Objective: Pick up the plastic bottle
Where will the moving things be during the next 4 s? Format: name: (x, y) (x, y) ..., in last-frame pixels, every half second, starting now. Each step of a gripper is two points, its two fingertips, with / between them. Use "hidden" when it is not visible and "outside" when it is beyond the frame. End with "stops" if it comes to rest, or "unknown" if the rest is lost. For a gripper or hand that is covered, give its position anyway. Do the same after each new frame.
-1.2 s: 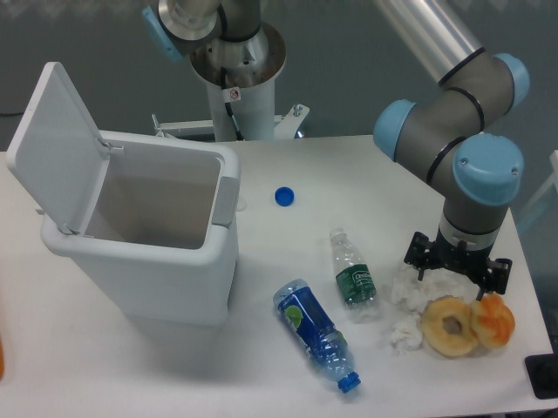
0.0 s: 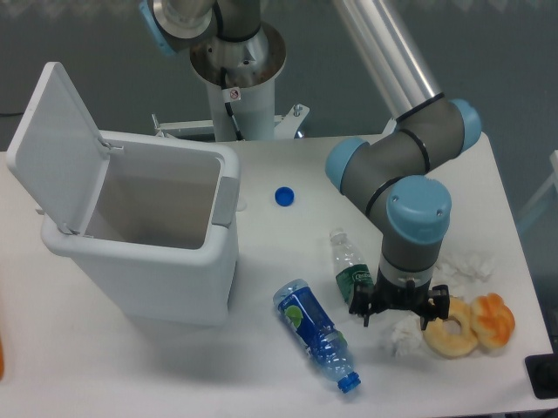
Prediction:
blue plastic bottle: (315, 333) (315, 333) (315, 333) (315, 333) (315, 333) (316, 332) (319, 329) (321, 327) (336, 316)
gripper: (420, 326)/(367, 324) (403, 351)/(351, 360) (386, 359)/(338, 375) (372, 362)/(328, 383) (369, 369)/(328, 389) (366, 374)/(332, 391) (357, 379)/(340, 388) (352, 382)/(348, 384) (361, 375)/(356, 376)

